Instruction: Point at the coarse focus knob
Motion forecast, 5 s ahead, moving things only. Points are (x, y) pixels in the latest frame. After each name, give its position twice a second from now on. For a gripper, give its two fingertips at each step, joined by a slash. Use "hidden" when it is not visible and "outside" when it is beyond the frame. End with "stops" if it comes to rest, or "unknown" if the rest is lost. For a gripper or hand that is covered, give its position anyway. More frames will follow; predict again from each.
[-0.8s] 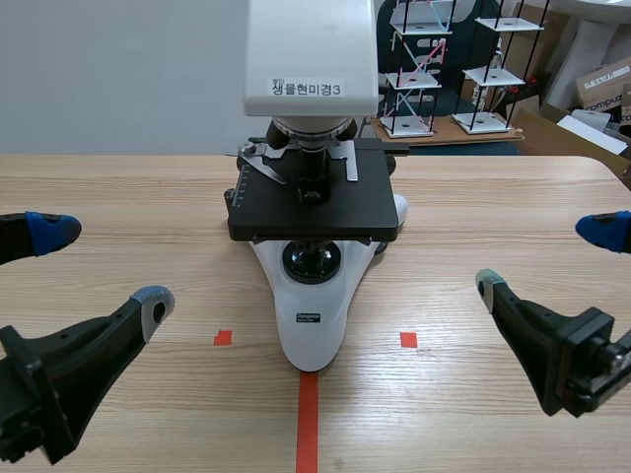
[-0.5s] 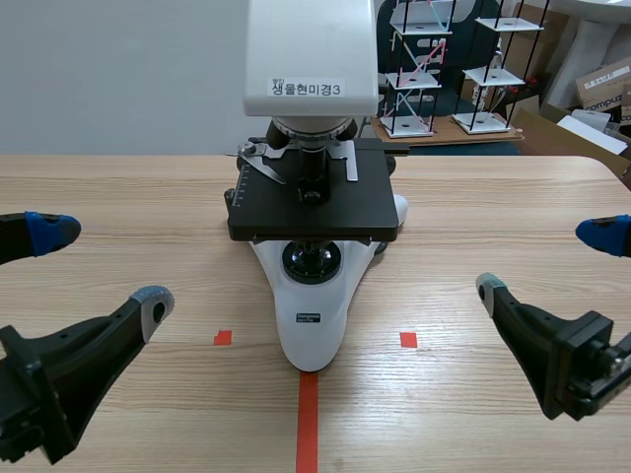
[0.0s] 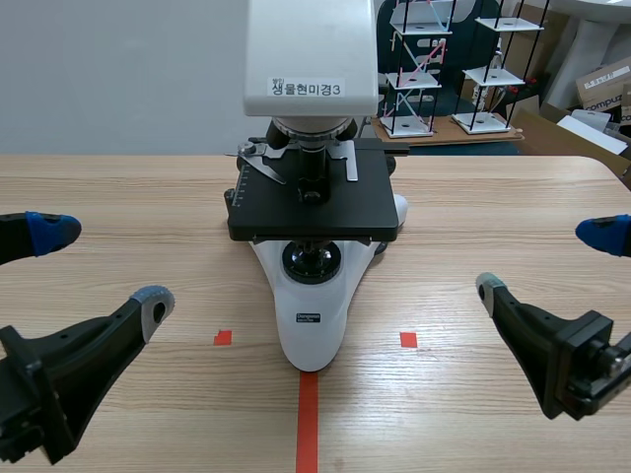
robot's right gripper: (493, 294)/(585, 240) (493, 294)/(585, 240) (510, 275)/(588, 233) (591, 125)/(592, 125) (507, 56)/(508, 56) (457, 65)/(457, 65) (417, 88)/(417, 88) stops

